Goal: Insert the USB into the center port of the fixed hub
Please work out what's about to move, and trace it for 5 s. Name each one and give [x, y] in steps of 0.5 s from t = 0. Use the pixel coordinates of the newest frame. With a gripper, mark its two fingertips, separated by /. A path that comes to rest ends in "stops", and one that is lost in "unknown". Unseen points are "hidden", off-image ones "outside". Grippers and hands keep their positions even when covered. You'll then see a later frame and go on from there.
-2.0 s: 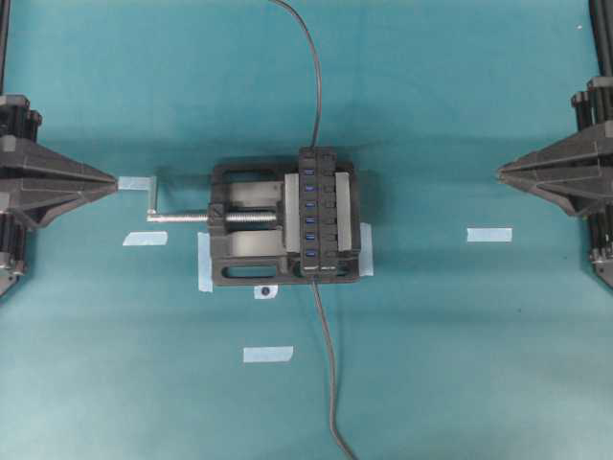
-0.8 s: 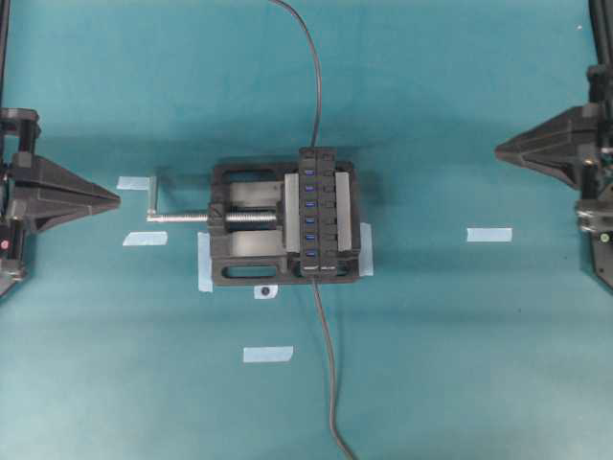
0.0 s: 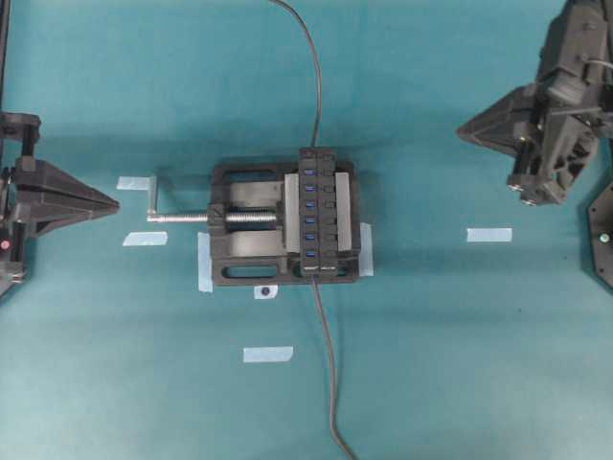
right gripper: [456, 129]/[457, 134] [416, 132]/[417, 136] [377, 134]/[377, 139] [337, 136]/[336, 141] [330, 137]/[329, 153] [323, 139]/[321, 165] [317, 140]/[314, 174] [311, 141]/[308, 174] [306, 143]/[303, 169] [304, 149]/[303, 159] [303, 148]/[302, 157]

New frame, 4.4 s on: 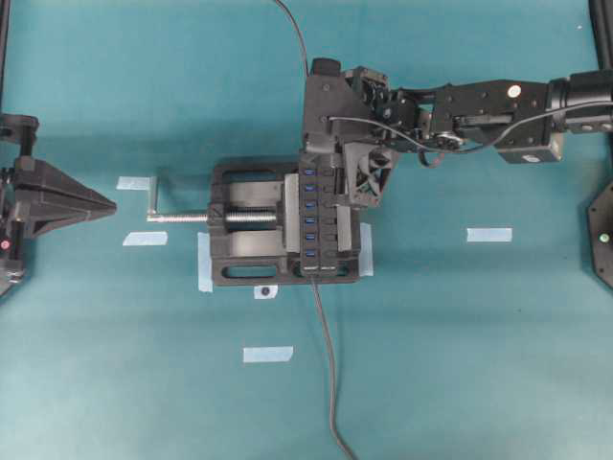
black USB plug with cable: hidden hidden hidden [308, 147] [308, 149] [310, 159] [311, 169] [312, 178] [313, 187] [311, 193] [310, 197]
right gripper: [304, 149]/[303, 159] [303, 148]/[302, 158] [303, 147]/[302, 156] [303, 145]/[302, 153] [304, 147]/[303, 156] [305, 157]/[303, 167] [307, 166]/[304, 176] [308, 175]/[306, 184] [309, 184]/[306, 193] [308, 190]/[306, 199] [307, 194]/[306, 203]

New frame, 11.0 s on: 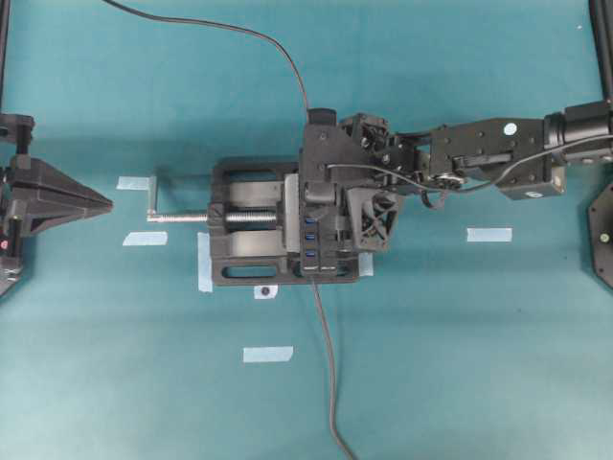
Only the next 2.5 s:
right gripper: [307, 185]/[306, 218] [319, 179]/[319, 215] [331, 174]/[332, 213] [353, 172]/[354, 212] [372, 172]/[371, 213] [376, 171]/[375, 213]

